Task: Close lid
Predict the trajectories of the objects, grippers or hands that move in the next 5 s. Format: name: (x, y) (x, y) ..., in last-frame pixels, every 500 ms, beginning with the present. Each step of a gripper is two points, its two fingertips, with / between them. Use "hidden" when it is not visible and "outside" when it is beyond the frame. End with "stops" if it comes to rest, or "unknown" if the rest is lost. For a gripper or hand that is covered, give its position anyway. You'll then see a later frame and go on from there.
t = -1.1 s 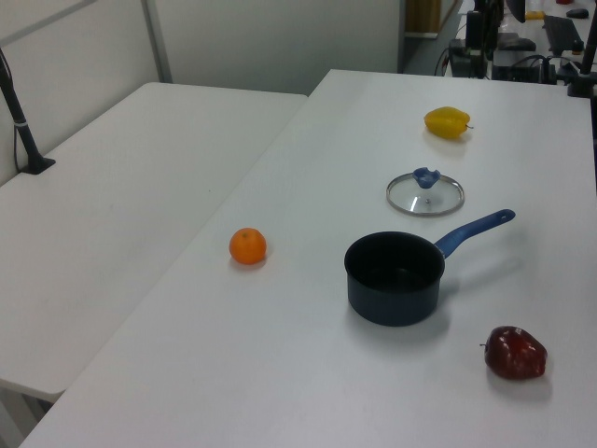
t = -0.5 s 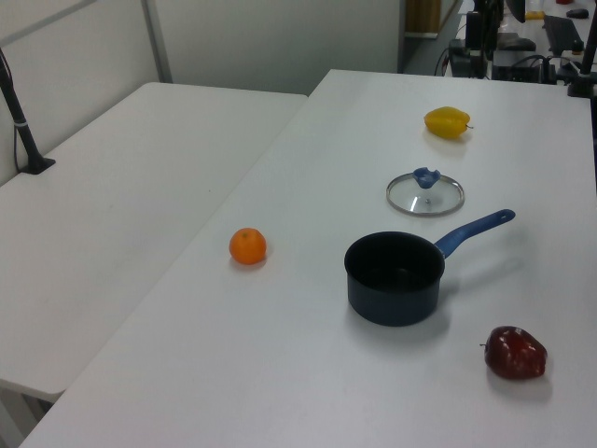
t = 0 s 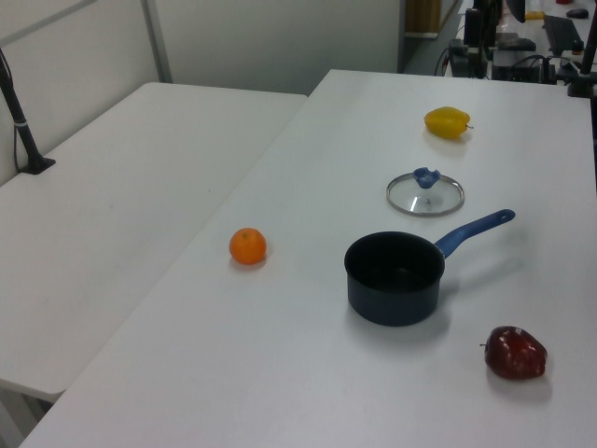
glass lid with blue knob: (425, 192) (425, 192) (425, 192) (425, 193) (424, 194) (419, 190) (405, 174) (389, 190) (387, 227) (388, 245) (387, 254)
gripper: (489, 47)/(475, 65) (476, 90)/(463, 109) (453, 146)/(441, 165) (438, 166)/(426, 185) (431, 177)/(423, 192) (427, 174)/(419, 186) (415, 153)/(407, 166) (391, 159)/(385, 174) (389, 202)/(386, 220) (390, 225)/(388, 246) (388, 227)/(387, 248)

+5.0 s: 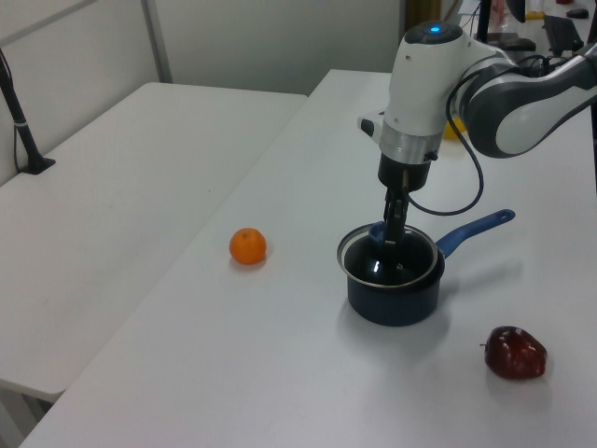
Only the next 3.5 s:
gripper: (389, 228)/(387, 248) (392, 231)/(390, 252) (400, 234)/(397, 255) (403, 231)/(400, 258) (404, 202)/(398, 232) (434, 112)/(425, 136) (476, 67)/(462, 88) (489, 50)/(473, 68)

